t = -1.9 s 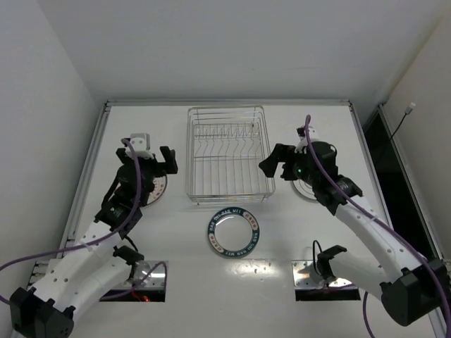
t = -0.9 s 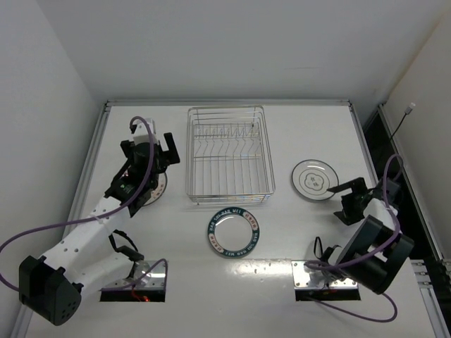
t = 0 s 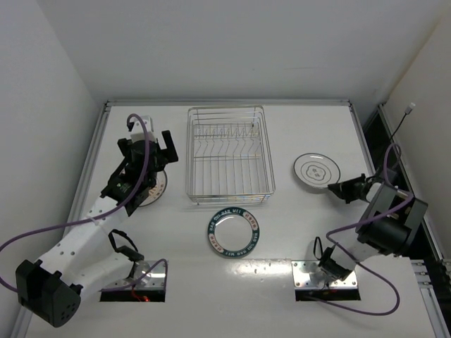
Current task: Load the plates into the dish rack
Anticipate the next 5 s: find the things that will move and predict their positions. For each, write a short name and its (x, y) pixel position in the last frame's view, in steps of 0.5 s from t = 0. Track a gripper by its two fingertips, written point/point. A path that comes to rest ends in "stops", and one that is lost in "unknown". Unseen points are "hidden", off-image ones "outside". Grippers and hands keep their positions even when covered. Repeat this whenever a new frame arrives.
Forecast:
white plate with thin dark rim: (316, 170) (305, 111) (279, 126) (259, 130) (256, 130) stops
plate with orange sunburst pattern: (144, 186) (144, 186) (144, 186) (144, 186) (144, 186) (144, 186) (144, 186) (137, 181) (140, 175) (158, 137) (208, 91)
robot's left gripper: (143, 149)/(170, 144) (143, 149)/(170, 145) (141, 150)/(168, 145) (142, 151)/(169, 147) (143, 153)/(169, 149) (143, 154)/(167, 149) (151, 173)/(171, 171) (156, 173)/(157, 173) (150, 173)/(151, 173) (159, 139)/(160, 139) (206, 77)/(206, 77)
robot's right gripper: (329, 186)/(329, 186) (326, 124)/(326, 124) (284, 125)/(284, 125) (271, 118)/(271, 118) (257, 126)/(273, 123) (261, 154)/(286, 149) (259, 170)/(283, 162) (261, 173)/(284, 165) (262, 174)/(286, 167) (262, 174)/(286, 167) (268, 176)/(292, 170)

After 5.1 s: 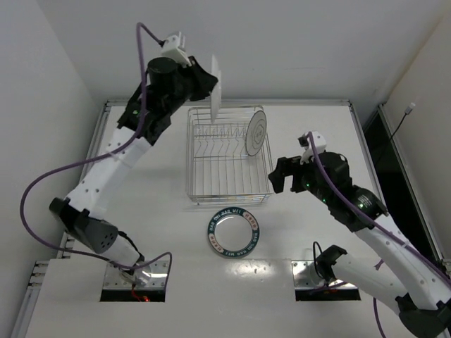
plate with orange sunburst pattern: (216, 89) (251, 110) (248, 126) (247, 130) (248, 131) (248, 131) (248, 131) (248, 131) (248, 131) hidden (248, 131)
plate with green lettered rim: (233, 232) (233, 232) (233, 232) (233, 232) (233, 232) (233, 232) (231, 230) (239, 223) (263, 197) hidden hidden
robot's left gripper: (216, 80)/(216, 80) (255, 106)/(255, 106) (250, 116)/(250, 116) (252, 121)/(253, 120) (243, 118)/(268, 120) (172, 160)/(199, 163) (148, 154)/(177, 153) (129, 160)/(158, 152) (121, 163)/(149, 152) (125, 163)/(153, 153) (130, 163)/(158, 154)
robot's right gripper: (270, 175)/(295, 170) (283, 179)/(309, 175) (287, 185)/(313, 180) (284, 188)/(309, 182) (262, 225)/(278, 233) (252, 228)/(264, 245) (249, 240)/(251, 243) (257, 232)/(257, 232) (292, 191)/(292, 191) (269, 134)/(269, 134) (253, 122)/(253, 122)

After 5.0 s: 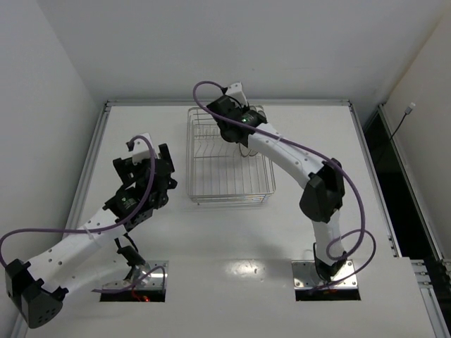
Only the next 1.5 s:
robot's right gripper: (253, 122)/(253, 122) (249, 131)/(250, 131) (252, 138)/(266, 137) (272, 152)/(300, 152)

